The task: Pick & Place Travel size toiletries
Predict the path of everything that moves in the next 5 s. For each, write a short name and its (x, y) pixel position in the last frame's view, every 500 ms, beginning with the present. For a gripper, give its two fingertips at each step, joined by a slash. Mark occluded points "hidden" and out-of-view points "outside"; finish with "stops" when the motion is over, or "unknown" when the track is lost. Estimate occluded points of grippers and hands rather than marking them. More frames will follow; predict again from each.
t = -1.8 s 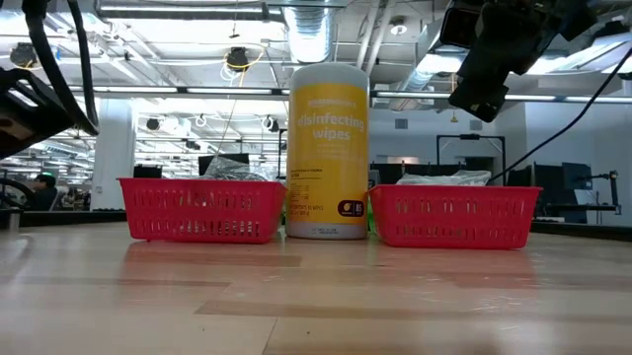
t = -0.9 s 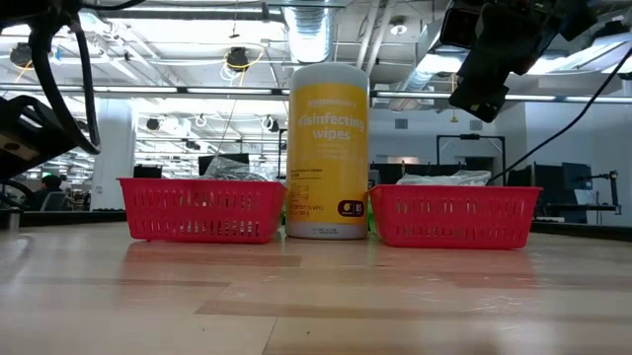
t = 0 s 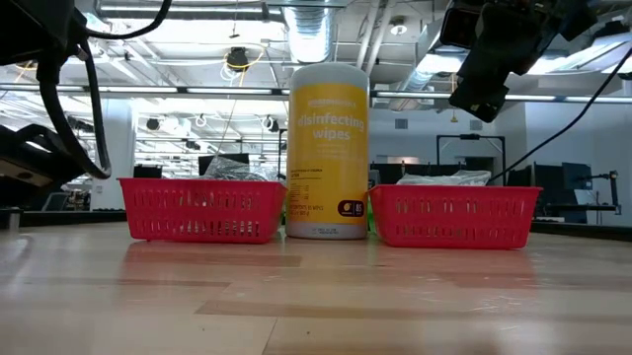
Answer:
clear plastic vanity pack bag: hidden (12, 177) (41, 115) (127, 37) (216, 18) (243, 8) (252, 5) (257, 3) (265, 2) (260, 1) hidden
robot's left gripper: outside outside (19, 14)/(19, 14) outside outside outside outside outside outside outside outside
robot's right gripper: (459, 80)/(451, 104) (459, 80)/(451, 104) (460, 80)/(451, 103) (462, 11)/(443, 43) outside outside outside outside outside outside outside

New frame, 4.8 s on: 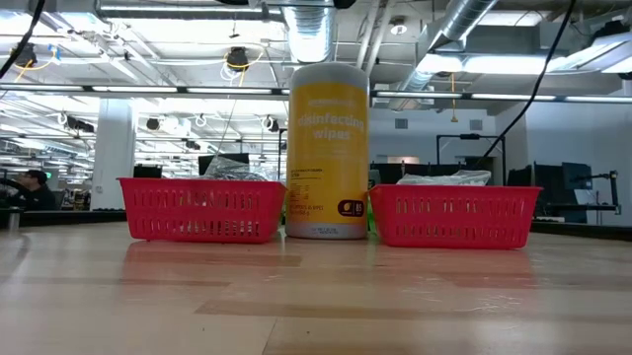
clear plastic vanity pack bag: hidden hidden hidden (370, 10) (386, 56) (411, 111) (414, 133) (413, 149) (413, 167) (412, 185) (410, 185)
robot's right gripper: outside outside outside outside (395, 46)/(395, 46) (417, 101)/(417, 101) (418, 124)/(418, 124) (408, 128)/(408, 128) (404, 144)/(404, 144) (415, 175)/(415, 175) (414, 174)/(414, 174)

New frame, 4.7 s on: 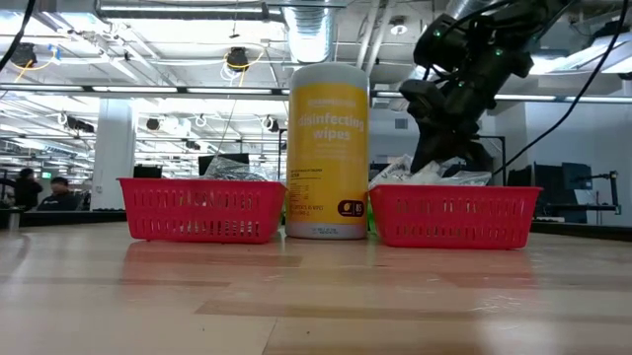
robot's right gripper: (413, 173)/(413, 173) (414, 173)/(415, 174) (410, 165)/(417, 173) (398, 137)/(407, 145) (387, 150)/(397, 157) (382, 152)/(395, 159) (368, 170)/(381, 175) (359, 182)/(373, 186) (363, 184)/(368, 185) (363, 183)/(367, 185) (375, 144)/(379, 147)

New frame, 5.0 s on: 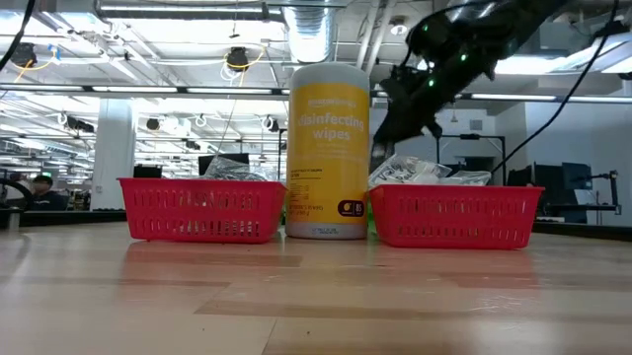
gray deodorant stick: (381, 161) (393, 119) (399, 69) (429, 57) (443, 91) (447, 141) (448, 176) (449, 211) (449, 223) stops
robot's right gripper: (375, 141)/(380, 144) (386, 97)/(389, 101) (392, 47)/(393, 54) (414, 20)/(414, 29) (437, 68)/(438, 75) (433, 109)/(436, 115) (436, 125)/(439, 131) (432, 124)/(439, 138) (422, 113)/(427, 125) (410, 120)/(416, 129) (387, 116)/(394, 124)

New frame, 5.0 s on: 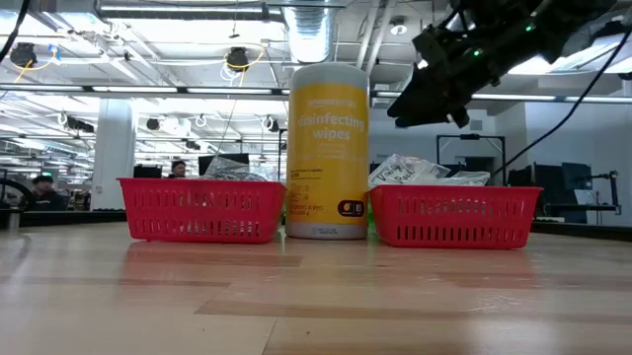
robot's right gripper: (387, 116)/(394, 123) (385, 120)/(392, 128) (382, 130)/(388, 138) (353, 159)/(358, 165) (333, 170)/(337, 175) (328, 174)/(332, 179) (324, 174)/(328, 178) (318, 183)/(320, 185) (319, 182)/(322, 185) (330, 154)/(332, 157) (361, 121)/(363, 125)

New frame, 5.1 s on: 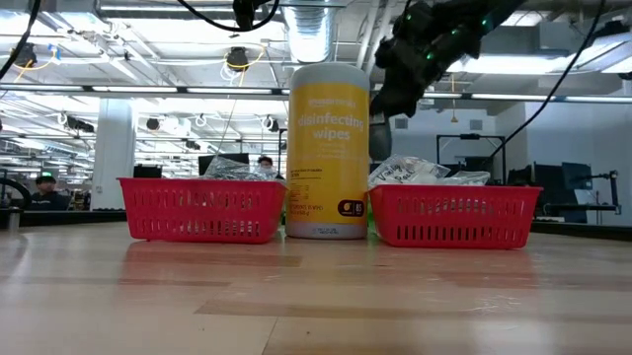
gray deodorant stick with barcode: (377, 129) (399, 107) (420, 93) (424, 117) (428, 142) (427, 162) (426, 184) (417, 183) stops
robot's left gripper: outside outside outside outside outside outside outside outside outside (295, 7)/outside (228, 20)/(227, 11)
robot's right gripper: (366, 114)/(367, 119) (385, 89)/(384, 95) (403, 77)/(400, 85) (415, 91)/(410, 99) (411, 122)/(407, 129) (410, 142)/(406, 147) (414, 145)/(405, 158) (402, 136)/(396, 146) (382, 89)/(379, 101) (422, 21)/(416, 36) (478, 30)/(472, 43)

